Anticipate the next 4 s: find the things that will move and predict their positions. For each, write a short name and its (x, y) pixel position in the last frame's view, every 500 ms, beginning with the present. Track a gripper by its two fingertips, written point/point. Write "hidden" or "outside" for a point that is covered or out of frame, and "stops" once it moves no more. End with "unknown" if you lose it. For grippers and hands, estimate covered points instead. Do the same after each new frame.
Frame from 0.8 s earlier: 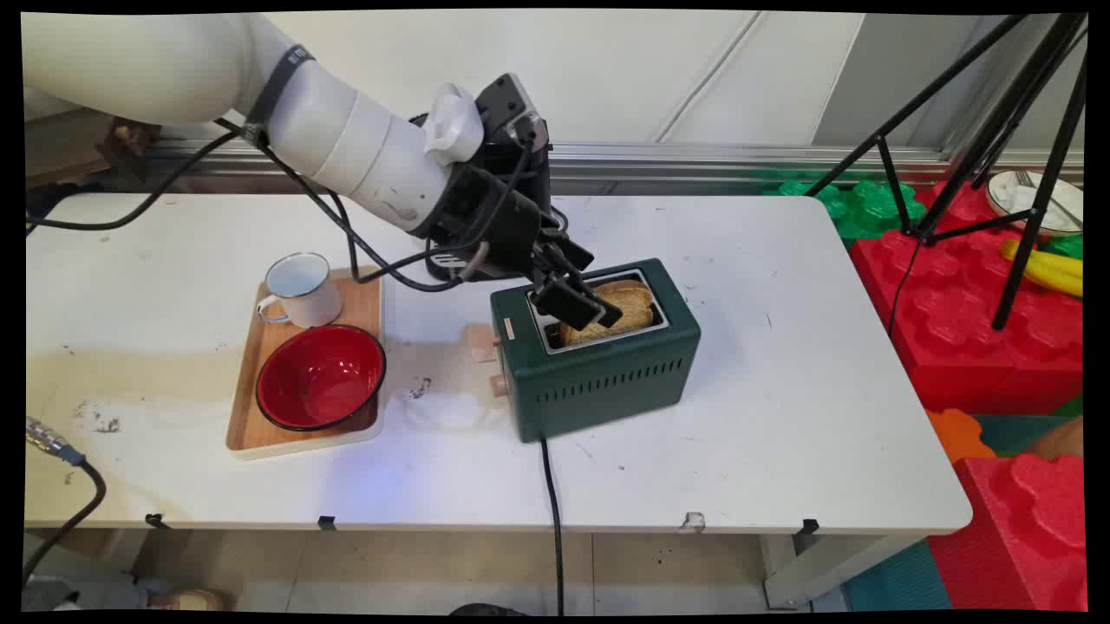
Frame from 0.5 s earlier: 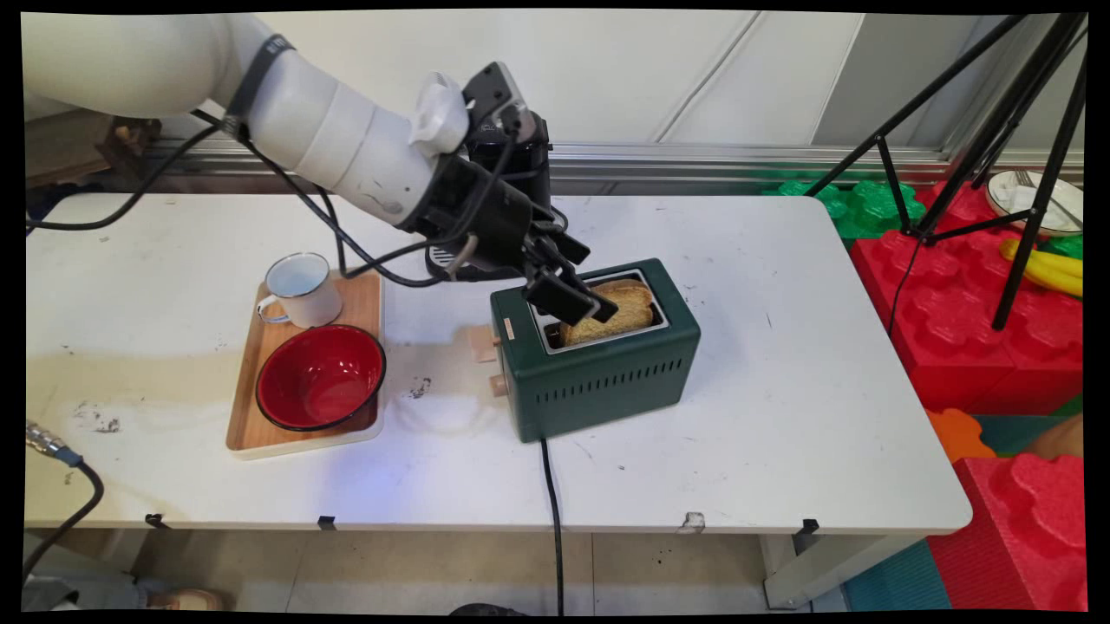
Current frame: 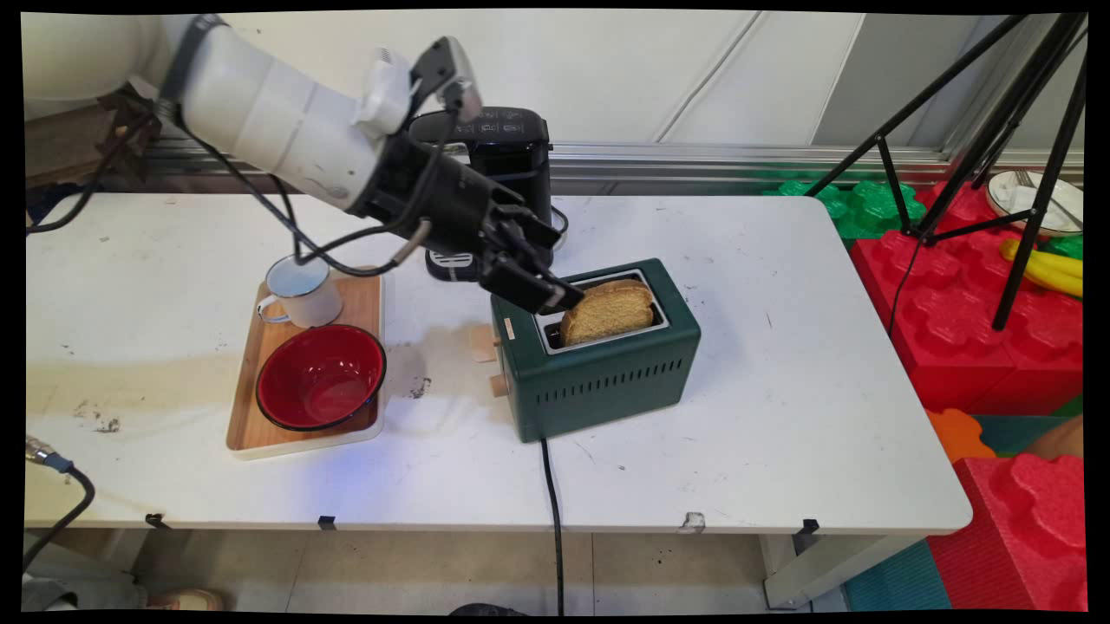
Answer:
black robot gripper: (578, 298)/(555, 237) (533, 310)/(516, 247) (488, 321)/(477, 257) (476, 340)/(467, 276) (474, 329)/(474, 314) (479, 333)/(481, 325) (486, 340)/(487, 331) (487, 346)/(489, 338) (489, 356)/(491, 347)

